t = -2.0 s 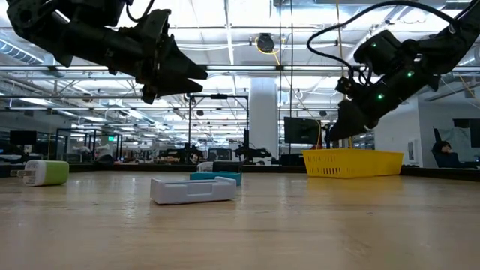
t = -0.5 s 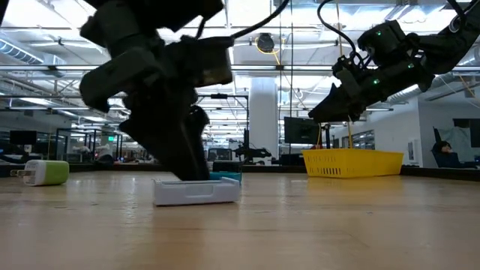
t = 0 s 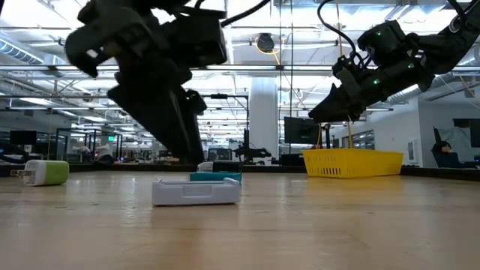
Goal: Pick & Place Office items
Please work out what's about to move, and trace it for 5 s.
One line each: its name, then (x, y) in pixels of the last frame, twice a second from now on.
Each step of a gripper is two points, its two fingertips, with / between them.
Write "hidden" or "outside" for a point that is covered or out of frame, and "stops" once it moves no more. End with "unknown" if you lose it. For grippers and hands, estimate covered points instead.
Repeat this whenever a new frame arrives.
white rectangular battery charger: (197, 192) (204, 177) (238, 190) (240, 187) (241, 184) (240, 182) (228, 182) (220, 180) (225, 176) (242, 160) (259, 145)
flat teal box: (215, 179) (215, 179) (215, 179) (213, 179) (210, 179) (207, 178) stops
robot's left gripper: (203, 163)/(192, 160) (184, 195)/(173, 196) (187, 189)/(166, 196) (249, 145)/(231, 156) (259, 174)/(236, 187) (219, 197)/(211, 203) (215, 187)/(209, 190) (233, 164)/(220, 183) (235, 176)/(221, 187) (233, 182)/(226, 188) (268, 152)/(267, 155)

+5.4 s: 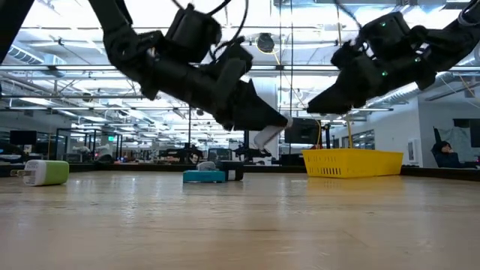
white rectangular battery charger: (273, 132) (276, 122) (279, 112) (285, 104) (291, 97) (300, 106) (311, 120) hidden hidden hidden hidden
robot's left gripper: (282, 125)/(286, 121) (299, 89)/(299, 69) (291, 114)/(294, 96) (300, 102)/(304, 83) (301, 99)/(306, 76) (273, 70)/(274, 49) (231, 56)/(234, 42) (203, 98)/(206, 88) (199, 105)/(203, 93) (189, 103)/(190, 93) (84, 128)/(86, 122)
robot's right gripper: (309, 104)/(307, 110) (303, 92)/(292, 90) (307, 95)/(292, 96) (304, 91)/(289, 89) (298, 83)/(294, 82) (297, 92)/(294, 91) (310, 109)/(311, 108) (338, 134)/(340, 133) (340, 138)/(345, 137) (322, 117)/(328, 120) (318, 110)/(322, 114)

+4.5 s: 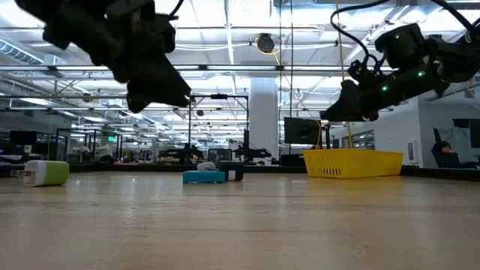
green and white wall plug: (46, 173) (46, 173) (46, 173) (46, 173) (48, 173) (111, 144) (173, 114) (250, 46) (264, 44) (266, 46) (268, 51)
robot's left gripper: (189, 103)/(190, 93) (84, 128)/(86, 122) (49, 145)/(54, 143) (39, 160)/(58, 160) (48, 175)/(66, 176) (53, 183)/(62, 184) (183, 118)/(188, 110) (251, 50)/(256, 41) (267, 53)/(271, 41) (269, 48)/(273, 35) (269, 50)/(274, 32)
robot's right gripper: (322, 117)/(328, 120) (318, 110)/(322, 114) (317, 108)/(321, 112) (317, 108)/(321, 112) (317, 108)/(321, 112) (317, 108)/(321, 112) (312, 85)/(311, 90) (304, 66)/(301, 61) (268, 62)/(269, 54) (267, 51)/(267, 43) (267, 49)/(267, 44)

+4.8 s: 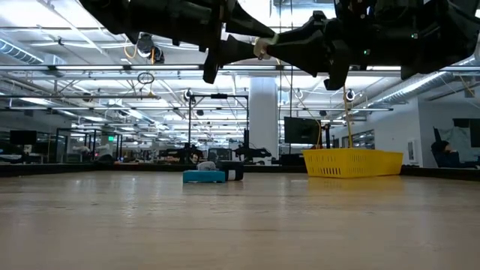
green and white wall plug: (266, 46) (271, 59) (279, 72) (329, 112) (359, 140) hidden hidden hidden hidden hidden hidden
robot's left gripper: (269, 48)/(274, 34) (259, 22)/outside (210, 33)/(207, 15) (185, 65)/(182, 50) (182, 68)/(179, 55) (184, 53)/(181, 37) (184, 56)/(182, 38) (200, 78)/(198, 61) (199, 138)/(206, 133) (196, 166)/(204, 170) (200, 165)/(209, 169)
robot's right gripper: (267, 50)/(267, 44) (267, 52)/(267, 48) (281, 71)/(283, 71) (331, 110)/(337, 109) (357, 137)/(365, 136) (356, 142)/(371, 140) (338, 130)/(352, 133) (327, 118)/(337, 124) (324, 116)/(333, 121) stops

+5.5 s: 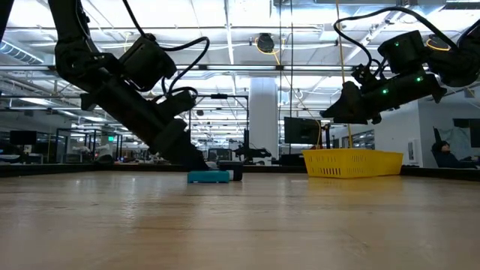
grey-blue wall charger: (209, 170) (209, 170) (209, 170) (210, 170) (216, 168) (219, 157) (229, 103) (261, 45) (266, 43) (267, 52) (267, 61)
robot's left gripper: (202, 166)/(209, 169) (203, 165)/(210, 168) (206, 164)/(212, 165) (206, 182)/(211, 183) (212, 178)/(218, 179) (216, 162)/(222, 163) (228, 109)/(233, 101) (263, 52)/(265, 35) (267, 53)/(269, 36) (267, 53)/(269, 36) (252, 46)/(250, 13)
robot's right gripper: (324, 116)/(333, 121) (324, 116)/(333, 121) (324, 116)/(333, 121) (324, 116)/(333, 121) (324, 116)/(333, 122) (324, 117)/(333, 122) (316, 104)/(316, 111) (299, 72)/(292, 66) (261, 46)/(257, 40) (261, 47)/(258, 42) (260, 65)/(259, 63)

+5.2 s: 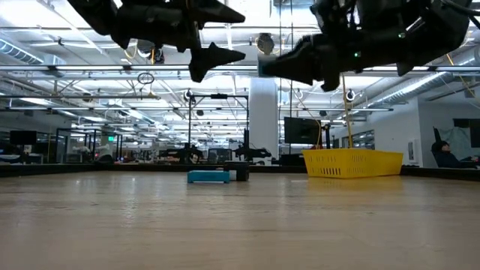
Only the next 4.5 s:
grey-blue wall charger: (268, 65) (292, 93) hidden hidden hidden hidden hidden hidden hidden hidden
black power adapter: (236, 171) (236, 171) (236, 171) (236, 171) (236, 171) (236, 171) (237, 171) (235, 169) (230, 167) (245, 85)
robot's left gripper: (245, 55)/(244, 21) (246, 59)/(246, 25) (247, 57)/(247, 22) (247, 56)/(247, 21) (243, 67)/(248, 43) (236, 133)/(246, 126) (237, 165)/(245, 172) (238, 175)/(245, 179) (242, 165)/(246, 167) (254, 86)/(259, 75)
robot's right gripper: (264, 72)/(264, 69) (316, 107)/(320, 106) (360, 140)/(366, 140) (360, 143)/(374, 142) (326, 102)/(332, 113) (321, 72)/(318, 85) (319, 75)/(317, 86) (319, 77)/(317, 88) (320, 77)/(317, 88) (318, 80)/(310, 82)

